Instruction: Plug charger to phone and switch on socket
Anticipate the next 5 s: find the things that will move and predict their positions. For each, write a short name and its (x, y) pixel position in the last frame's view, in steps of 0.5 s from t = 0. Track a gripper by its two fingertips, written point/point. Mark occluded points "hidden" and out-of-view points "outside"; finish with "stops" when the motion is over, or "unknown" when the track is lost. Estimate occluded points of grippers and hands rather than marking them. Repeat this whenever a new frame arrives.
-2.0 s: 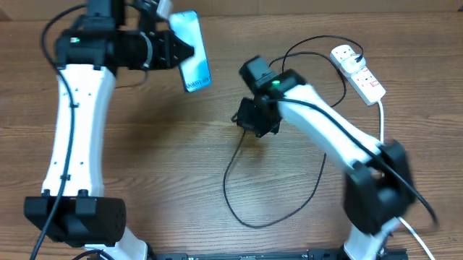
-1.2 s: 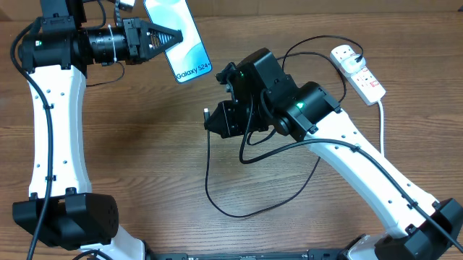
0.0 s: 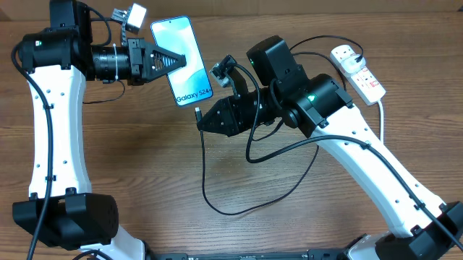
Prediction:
blue-screen smartphone: (182, 61) (182, 65) (183, 64) (183, 64) (183, 64) (182, 64) (180, 65) (181, 71) (178, 74) (190, 84) (219, 104)
robot's left gripper: (183, 61)/(183, 61) (183, 64)/(183, 64) (184, 64)/(184, 64) (184, 64)/(184, 64) (184, 64)/(184, 64) (184, 64)/(184, 64) (184, 66)/(184, 66) (182, 72)/(182, 72) (181, 69)/(181, 69) (196, 86)/(196, 86) (219, 104)/(219, 104)
robot's right gripper: (202, 127)/(202, 127) (202, 126)/(202, 126) (204, 124)/(204, 124) (203, 125)/(203, 125) (202, 124)/(202, 124) (201, 124)/(201, 124) (200, 123)/(200, 123) (195, 113)/(195, 113) (206, 106)/(214, 104) (253, 101)/(286, 107) (271, 98)/(308, 104)

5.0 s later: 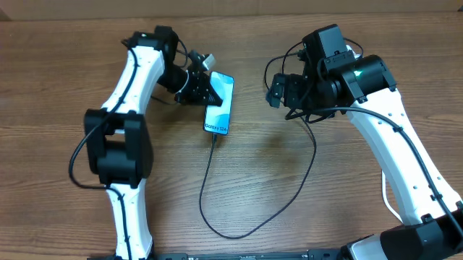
blue-screen smartphone: (218, 103) (219, 106) (220, 108) (218, 110) stops
robot's left gripper: (219, 103)/(219, 103) (221, 104)/(221, 104) (221, 107)/(221, 107) (217, 109)/(218, 109) (206, 110)/(219, 109) (185, 106)/(212, 104) (154, 54)/(190, 53) (125, 57)/(170, 60) stops
robot's right gripper: (270, 98)/(307, 104) (276, 96)/(313, 103) (277, 97)/(314, 105) (277, 97)/(314, 106) (277, 98)/(314, 107) (280, 94)/(316, 104) (354, 51)/(388, 72) (374, 57)/(403, 79) (385, 51)/(414, 70) (373, 66)/(399, 84) (371, 64)/(397, 83)

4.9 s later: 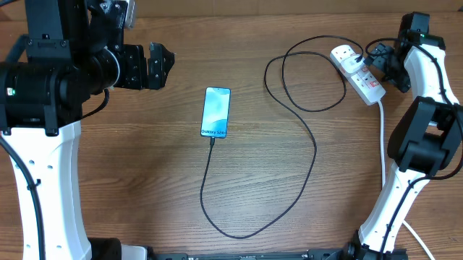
robot's right gripper: (372, 64)/(398, 83) (370, 65)/(396, 84) (370, 69)/(393, 89) (366, 69)/(388, 89) stops

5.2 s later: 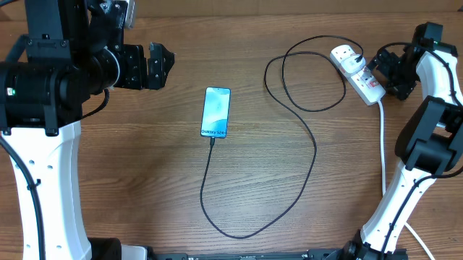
robot's right gripper: (367, 70)/(389, 90) (367, 69)/(389, 90) (366, 69)/(388, 89) (365, 69)/(388, 89) (365, 69)/(387, 89) (365, 70)/(387, 90) (364, 71)/(386, 90) (366, 69)/(389, 89) (378, 65)/(400, 86) (368, 65)/(391, 85) (367, 67)/(390, 87)

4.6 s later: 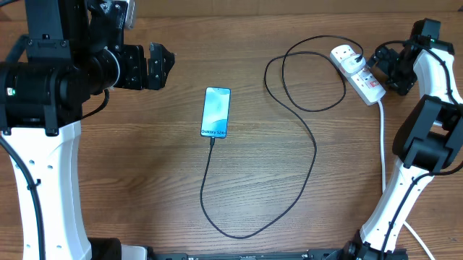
robot's right gripper: (368, 66)/(391, 85) (367, 68)/(389, 87) (366, 69)/(389, 88) (366, 70)/(391, 88) (366, 70)/(390, 88) (363, 71)/(387, 89) (379, 60)/(405, 82) (421, 48)/(460, 78) (374, 119)/(416, 143) (369, 118)/(411, 141) (368, 107)/(409, 129)

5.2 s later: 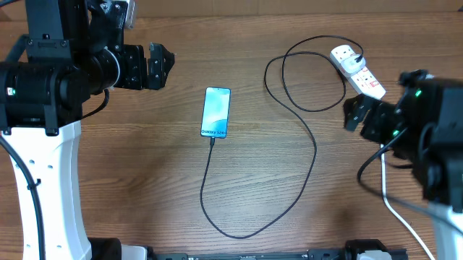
robot's left gripper: (124, 57)/(169, 60) (124, 57)/(169, 60) (124, 57)/(169, 60) (124, 57)/(169, 60) (124, 57)/(169, 60) (124, 57)/(169, 60) (124, 57)/(169, 60) (118, 75)/(164, 77) (120, 106)/(164, 108) (114, 142)/(155, 137) (118, 154)/(157, 152)
robot's right gripper: (346, 106)/(387, 119) (328, 134)/(365, 135) (323, 145)/(357, 141) (326, 145)/(360, 143) (326, 147)/(364, 143) stops

